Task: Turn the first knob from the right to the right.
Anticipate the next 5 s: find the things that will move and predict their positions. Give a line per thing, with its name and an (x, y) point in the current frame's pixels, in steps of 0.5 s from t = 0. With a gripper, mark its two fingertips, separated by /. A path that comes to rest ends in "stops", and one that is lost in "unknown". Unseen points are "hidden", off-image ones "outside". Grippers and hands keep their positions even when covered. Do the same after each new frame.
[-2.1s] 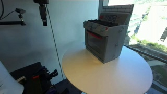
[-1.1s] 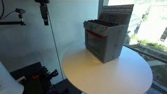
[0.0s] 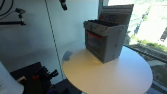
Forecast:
gripper: (65, 11)/(64, 9) (78, 6)/(76, 6) (87, 7)/(85, 6) (88, 8)/(86, 7) (91, 9)/(89, 8) (97, 14)/(94, 11) (100, 20)/(96, 16) (100, 22)/(96, 18) (100, 24)/(96, 19) (100, 27)/(97, 22) (103, 27)/(99, 22)

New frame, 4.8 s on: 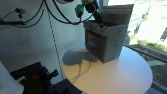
gripper: (102, 27)/(98, 22) (103, 28)/(99, 23) (104, 28)/(100, 23) (104, 29)/(100, 24) (104, 29)/(101, 25) (105, 28)/(104, 27) (105, 28)/(105, 27) (105, 28)/(105, 27) stops

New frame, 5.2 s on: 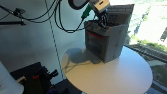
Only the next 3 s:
gripper: (105, 28)/(107, 25) (103, 29)/(106, 21) (99, 30)/(101, 23) (94, 30)/(95, 24) (88, 30)/(89, 26) (82, 28)/(82, 25) (76, 24)/(75, 23)

